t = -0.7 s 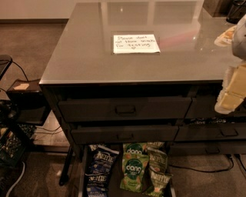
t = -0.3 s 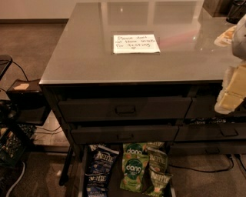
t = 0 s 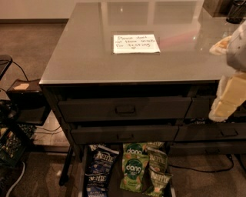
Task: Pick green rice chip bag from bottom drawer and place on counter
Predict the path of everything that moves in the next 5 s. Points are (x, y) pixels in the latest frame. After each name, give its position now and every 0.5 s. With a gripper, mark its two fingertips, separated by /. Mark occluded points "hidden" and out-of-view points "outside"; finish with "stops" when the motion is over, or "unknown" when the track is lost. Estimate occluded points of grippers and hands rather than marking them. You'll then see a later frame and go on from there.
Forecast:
robot gripper: (214, 118)/(211, 51) (185, 144)/(187, 79) (163, 164)/(169, 105) (150, 175)/(158, 122) (152, 176)/(159, 124) (148, 176)/(153, 129) (147, 177)/(151, 134) (146, 178)/(151, 139) (146, 179)/(151, 141) (146, 180)/(150, 147) (143, 181)/(147, 150)

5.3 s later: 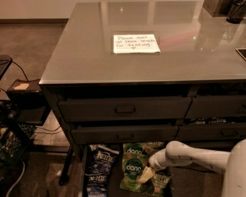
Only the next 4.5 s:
robot gripper: (141, 182)/(145, 151) (140, 181)/(145, 151) (139, 181)/(144, 150) (138, 180)/(144, 149) (139, 178)/(143, 151) (140, 176)/(142, 155) (141, 174)/(141, 160) (143, 172)/(143, 163) (144, 172)/(143, 166) (143, 171)/(142, 166)

